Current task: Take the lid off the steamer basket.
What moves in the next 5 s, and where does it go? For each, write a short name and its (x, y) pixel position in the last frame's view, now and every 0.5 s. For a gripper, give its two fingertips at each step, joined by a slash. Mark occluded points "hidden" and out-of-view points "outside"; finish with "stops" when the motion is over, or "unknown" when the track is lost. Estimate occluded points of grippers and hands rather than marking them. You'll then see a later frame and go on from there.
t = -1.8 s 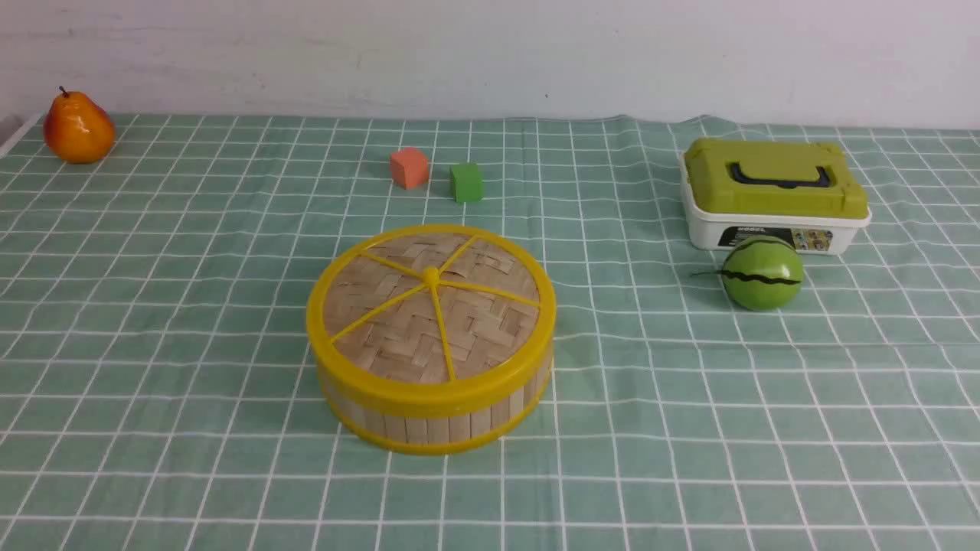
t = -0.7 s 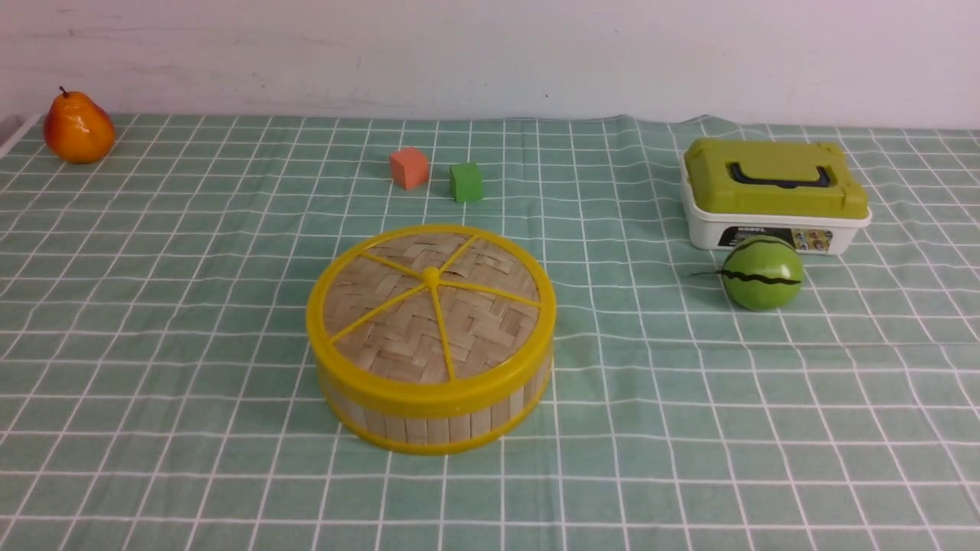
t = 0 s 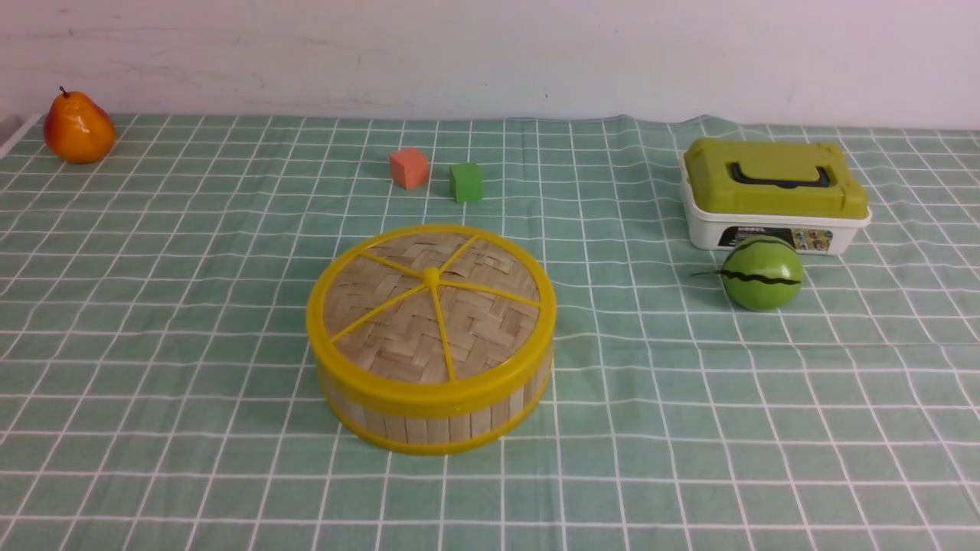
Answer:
yellow-rimmed woven steamer lid: (432, 311) (432, 311) (432, 311) (432, 311) (432, 311) (432, 311) (432, 311) (426, 307) (321, 241) (75, 321) (120, 472)
robot's left gripper: outside outside outside (189, 288)/(189, 288) (355, 293)/(367, 292) (402, 258)/(447, 261) (405, 276)/(447, 284) (422, 278)/(436, 281) (359, 156)/(374, 160) (27, 233)/(51, 234) (129, 436)/(147, 432)

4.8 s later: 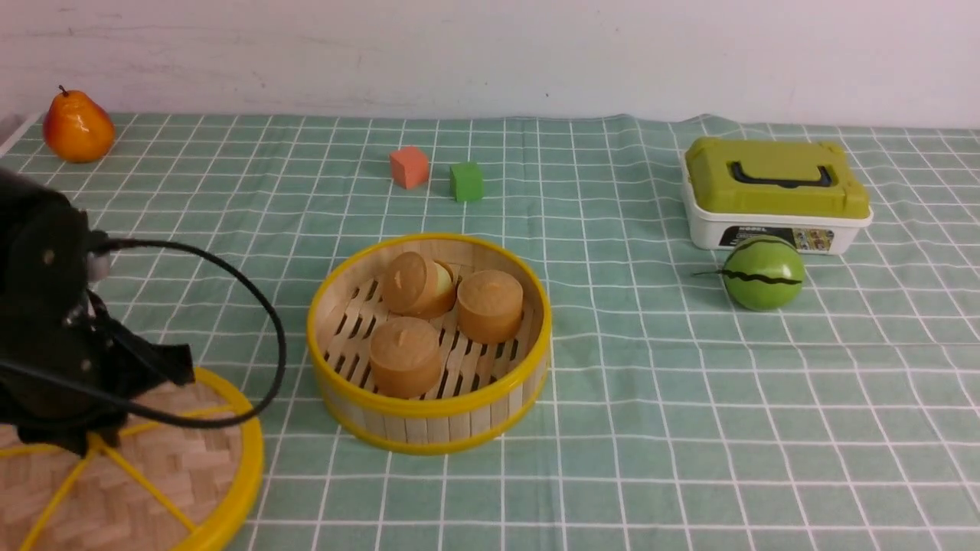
yellow-rimmed woven steamer lid: (110, 478) (134, 463) (158, 449) (178, 438) stops
robot's left gripper: (79, 431)/(99, 427) (166, 411)/(182, 408) (145, 377)/(185, 368) (3, 249)/(3, 249) outside outside outside outside outside outside outside

